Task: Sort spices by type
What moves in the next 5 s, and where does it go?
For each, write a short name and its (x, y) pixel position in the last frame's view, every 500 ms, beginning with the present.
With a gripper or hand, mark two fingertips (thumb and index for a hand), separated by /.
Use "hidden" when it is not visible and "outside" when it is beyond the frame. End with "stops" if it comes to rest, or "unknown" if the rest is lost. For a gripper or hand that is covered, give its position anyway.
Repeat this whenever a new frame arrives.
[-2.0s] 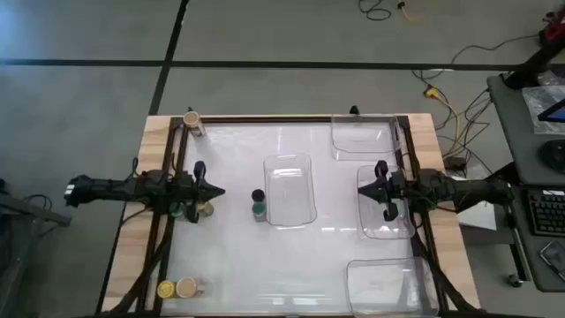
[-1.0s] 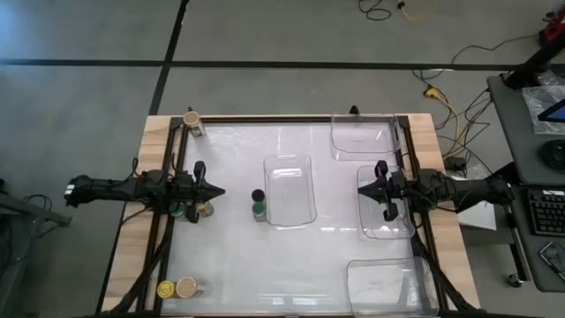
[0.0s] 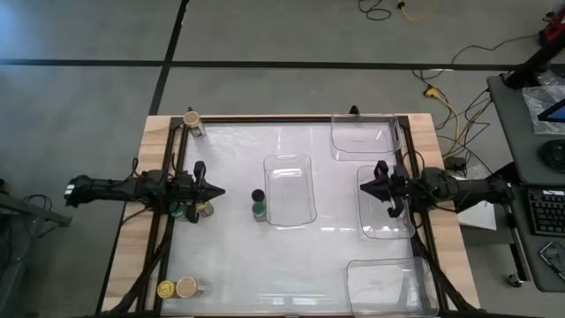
human hand: outside outside outside outside outside outside outside (188, 306)/(165, 295) (185, 304)/(162, 289) (179, 309)/(159, 291) (174, 314)/(149, 291)
robot's left gripper: (225, 192)/(225, 192) (225, 192)/(225, 192) (224, 189)/(224, 189) (214, 162)/(214, 162) (200, 132)/(202, 132) (187, 118)/(203, 116) (187, 115)/(205, 115) (187, 105)/(205, 109) (189, 107)/(205, 114) (186, 109)/(200, 119) (187, 111)/(200, 123)
robot's right gripper: (357, 189)/(357, 189) (347, 173)/(347, 173) (319, 171)/(323, 166) (301, 181)/(307, 174) (301, 179)/(309, 165) (326, 180)/(332, 157) (332, 182)/(338, 159) (332, 182)/(339, 160) (334, 180)/(342, 159) stops

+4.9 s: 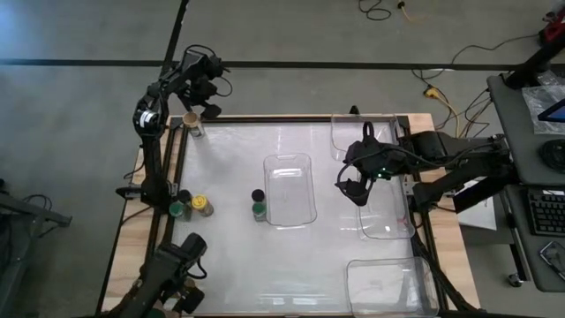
tan-lidded spice jar with white label: (193, 125) (192, 125) (194, 125) (207, 125) (219, 125) (251, 141) (268, 143) (271, 144) (264, 146) (256, 147) (256, 147)
human hand: (177, 314)/(152, 292) (165, 315)/(142, 285) (163, 314)/(139, 283) outside outside outside outside outside outside outside outside
robot's left gripper: (189, 111)/(202, 121) (185, 112)/(197, 125) (185, 113)/(193, 126) (184, 112)/(192, 122) (212, 123)/(224, 130) (242, 139)/(255, 144) (262, 137)/(275, 142) (262, 138)/(274, 142) (255, 135)/(267, 140) (243, 143)/(256, 149) (247, 137)/(261, 143)
robot's right gripper: (335, 184)/(343, 163) (338, 185)/(345, 165) (339, 188)/(346, 168) (341, 190)/(346, 169) (343, 185)/(345, 162) (351, 183)/(352, 159) (359, 187)/(362, 165) (356, 188)/(358, 165) (355, 188)/(358, 166) (352, 188)/(355, 165) (348, 187)/(351, 164)

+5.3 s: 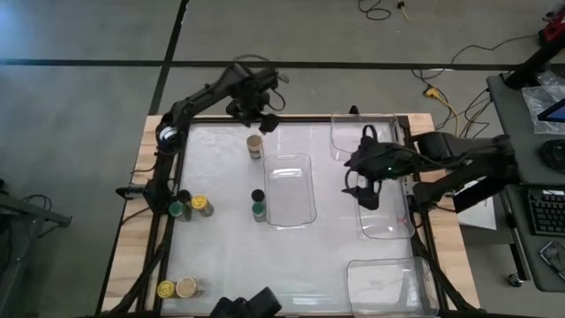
tan-lidded spice jar with white label: (255, 148) (255, 148) (255, 148) (255, 148) (255, 148) (255, 148) (257, 141) (278, 137) (323, 134) (343, 134) (343, 137)
robot's left gripper: (250, 126)/(264, 132) (234, 104)/(246, 115) (214, 119)/(221, 134) (206, 129)/(212, 143) (204, 133)/(210, 147) (202, 133)/(208, 147) (198, 133)/(204, 147) (200, 132)/(205, 145) (214, 126)/(219, 135) (217, 127)/(220, 135) (221, 126)/(224, 135)
robot's right gripper: (341, 191)/(343, 167) (305, 176)/(308, 152) (262, 151)/(269, 130) (252, 149)/(259, 131) (248, 148)/(255, 131) (250, 150)/(257, 135) (251, 147)/(256, 136) (273, 129)/(277, 114) (330, 138)/(335, 123) (345, 132)/(348, 120) (342, 137)/(343, 125)

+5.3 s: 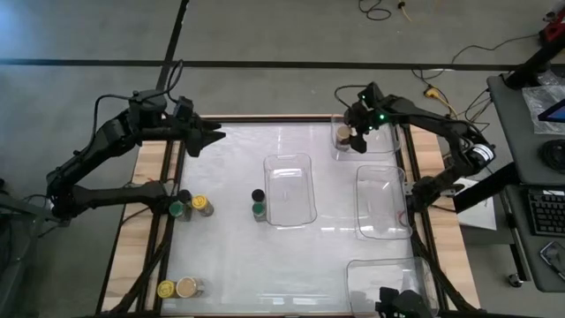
robot's left gripper: (222, 127)/(226, 134) (222, 126)/(225, 134) (221, 127)/(225, 135) (224, 138)/(228, 147) (208, 192)/(210, 201) (195, 246)/(193, 260) (185, 265)/(185, 289) (185, 277)/(186, 303) (182, 274)/(184, 302) stops
robot's right gripper: (340, 140)/(341, 129) (339, 144)/(339, 132) (340, 145)/(341, 131) (340, 146)/(339, 128) (331, 160)/(334, 138) (296, 175)/(302, 151) (287, 235)/(287, 207) (311, 269)/(309, 241) (313, 270)/(312, 241) stops

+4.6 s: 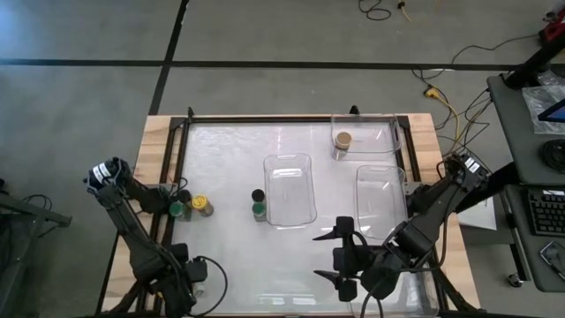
tan-lidded spice jar: (190, 287) (190, 287) hidden hidden hidden hidden hidden hidden (283, 249) stops
robot's left gripper: (184, 273)/(184, 300) (187, 275)/(187, 303) (190, 285)/(191, 306) (220, 272)/(223, 290) (259, 244)/(262, 261) (277, 235)/(280, 251) (281, 241)/(285, 257) (283, 237)/(288, 259) (268, 228)/(274, 253) (232, 216)/(245, 236) (219, 211)/(234, 225)
robot's right gripper: (314, 270)/(313, 241) (315, 268)/(315, 239) (315, 268)/(315, 239) (322, 267)/(321, 238) (334, 269)/(334, 240) (346, 276)/(345, 248) (347, 278)/(346, 250) (347, 278)/(345, 249) (328, 274)/(320, 247) (299, 267)/(286, 245) (293, 260)/(279, 241)

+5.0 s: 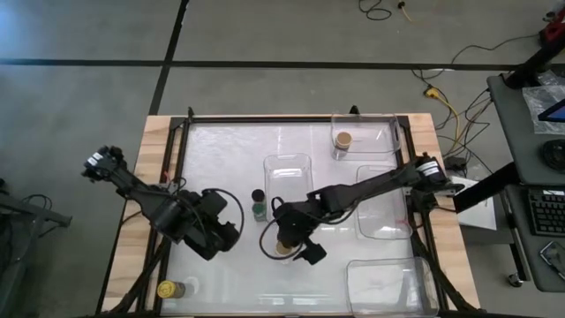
tan-lidded spice jar: (283, 249) (283, 249) (283, 249) (282, 249) (284, 247) (286, 245) (311, 204) (360, 139) (367, 138) (360, 145) (358, 146)
robot's left gripper: (219, 211)/(234, 225) (223, 215)/(237, 229) (223, 212)/(236, 227) (202, 162)/(212, 175) (199, 156)/(209, 172) (202, 154)/(213, 171) (217, 178)/(222, 196) (244, 195)/(241, 214) (240, 172)/(242, 190) stops
robot's right gripper: (293, 260)/(279, 241) (291, 257)/(276, 240) (291, 257)/(276, 241) (287, 257)/(274, 243) (287, 258)/(275, 245) (288, 256)/(277, 242) (312, 202)/(308, 184) (356, 144)/(360, 128) (363, 139)/(368, 126) (358, 147)/(361, 134) (355, 148)/(358, 136)

